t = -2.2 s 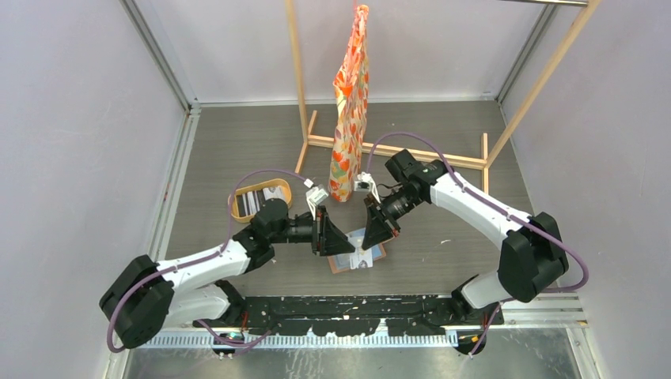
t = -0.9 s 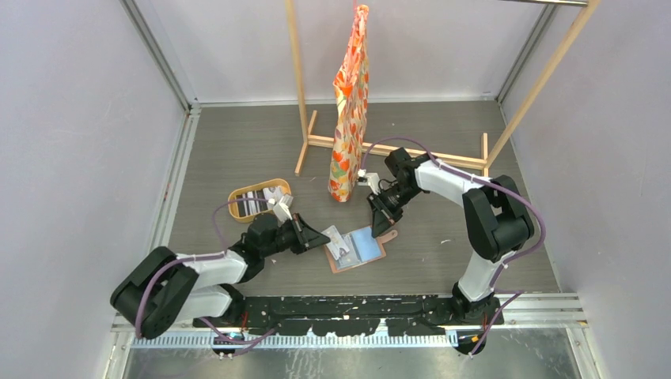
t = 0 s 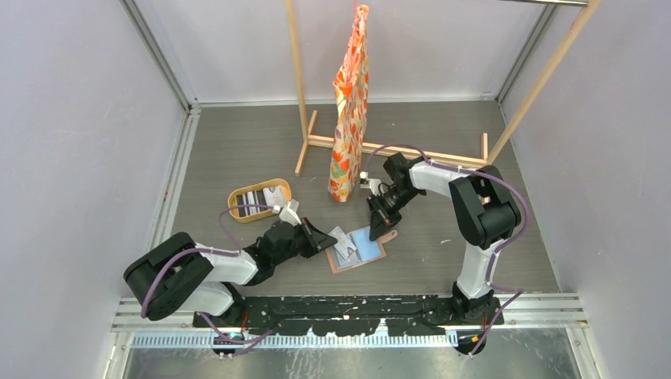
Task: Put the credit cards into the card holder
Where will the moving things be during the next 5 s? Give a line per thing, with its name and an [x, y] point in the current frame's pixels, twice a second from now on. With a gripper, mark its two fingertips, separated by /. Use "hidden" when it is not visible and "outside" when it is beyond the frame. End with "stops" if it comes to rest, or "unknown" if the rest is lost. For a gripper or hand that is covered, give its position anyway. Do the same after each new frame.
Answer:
silver credit card: [343, 243] [346, 243] [349, 245] [352, 247] [354, 248] [357, 248] [358, 248] stops
robot's left gripper: [335, 239]/[336, 239] [338, 239]/[338, 239] [342, 240]/[342, 240] [348, 242]/[348, 242] [350, 243]/[350, 243] [352, 244]/[352, 244] [353, 245]/[353, 244] [355, 243]/[355, 243] [356, 242]/[356, 242] [358, 242]/[358, 242] [361, 243]/[364, 241]

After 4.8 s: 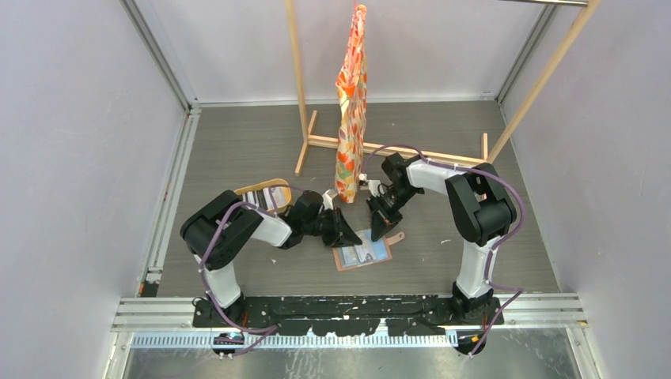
robot's left gripper: [360, 243]/[362, 242] [356, 243]/[362, 240] [355, 244]/[362, 240] [356, 243]/[362, 239] [357, 243]/[363, 239] [357, 243]/[363, 239] [352, 244]/[360, 239] [345, 243]/[353, 238] [348, 243]/[349, 243] stops
robot's right gripper: [373, 240]/[373, 240] [373, 239]/[373, 239] [367, 236]/[367, 236] [357, 258]/[357, 258] [345, 257]/[345, 257] [350, 253]/[350, 253] [356, 251]/[356, 251] [360, 248]/[360, 248] [368, 238]/[368, 238] stops

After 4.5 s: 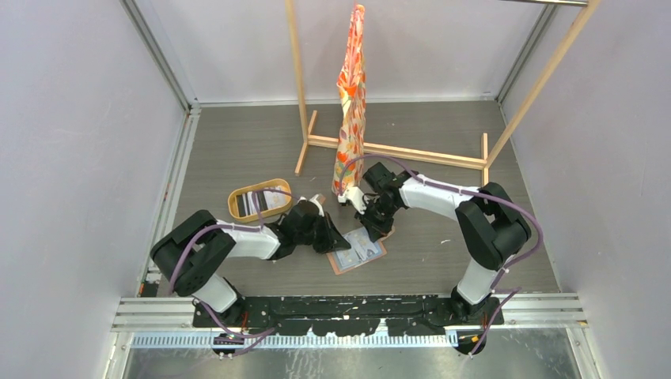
robot's left gripper: [349, 245]/[350, 245] [352, 243]/[352, 242] [355, 239]/[356, 239] [353, 236]/[356, 235] [355, 245]/[360, 242] [358, 247]/[363, 244] [362, 246]/[366, 244] [349, 241]/[355, 239] stops

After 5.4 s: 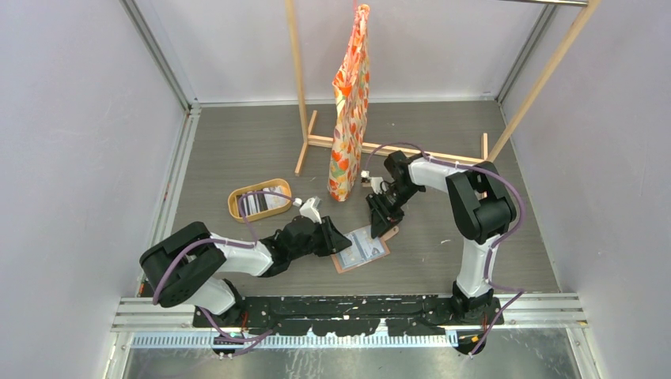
silver credit card: [369, 244] [367, 244] [364, 243] [362, 242] [360, 243] [355, 247] [350, 252] stops
robot's right gripper: [373, 237]/[378, 235] [370, 236]/[374, 235] [366, 235]/[369, 235] [363, 234]/[365, 234] [360, 235]/[362, 236] [359, 240]/[359, 241] [357, 243]/[357, 243] [357, 244]/[358, 244] [356, 246]/[357, 246] [357, 246]/[358, 246] [363, 247]/[367, 243]

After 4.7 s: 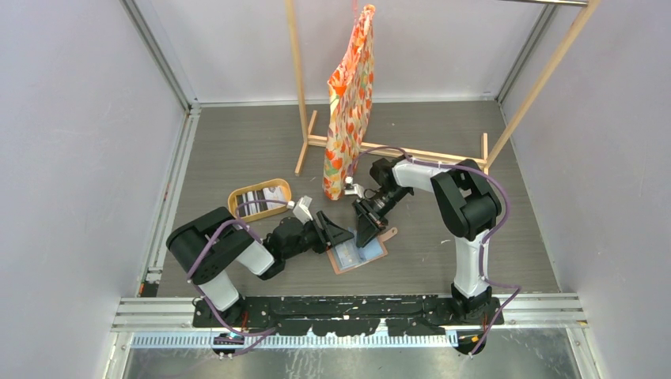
robot's left gripper: [345, 238]/[353, 233] [346, 238]/[352, 234] [346, 238]/[353, 234] [346, 238]/[353, 234] [345, 238]/[352, 233] [342, 241]/[347, 237] [335, 244]/[338, 242] [327, 247]/[336, 242] [342, 244]/[347, 240] [343, 245]/[343, 245] [333, 246]/[336, 244]
robot's right gripper: [358, 246]/[360, 246] [373, 259]/[374, 244] [367, 262]/[366, 239] [365, 261]/[366, 239] [365, 255]/[367, 237] [366, 251]/[369, 238] [365, 249]/[368, 239] [364, 247]/[367, 241] [364, 247]/[366, 241] [369, 239]/[370, 238] [370, 237]/[370, 237]

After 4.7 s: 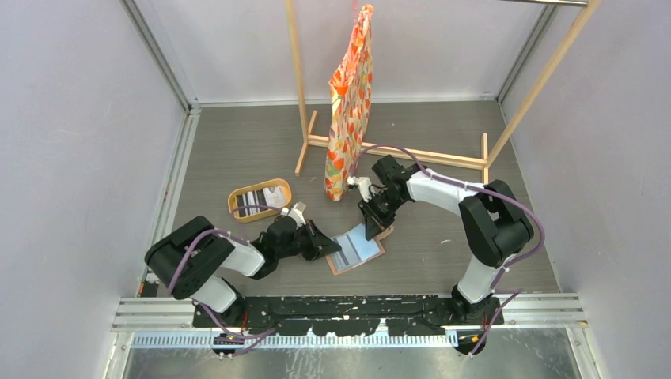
robot's left gripper: [339, 246]/[340, 246] [325, 248]/[329, 246] [346, 232]/[348, 231] [345, 252]/[346, 251] [341, 251]/[342, 250] [336, 247]/[338, 246] [296, 201]/[315, 202] [259, 187]/[286, 181] [259, 188]/[280, 177] [267, 190]/[284, 185] [265, 196]/[280, 191]
robot's right gripper: [369, 237]/[369, 237] [371, 237]/[371, 237] [371, 236]/[371, 236] [372, 236]/[372, 236] [369, 237]/[371, 236] [372, 235]/[377, 232] [376, 226]/[379, 219] [382, 212]/[385, 203] [391, 212]/[395, 207] stops

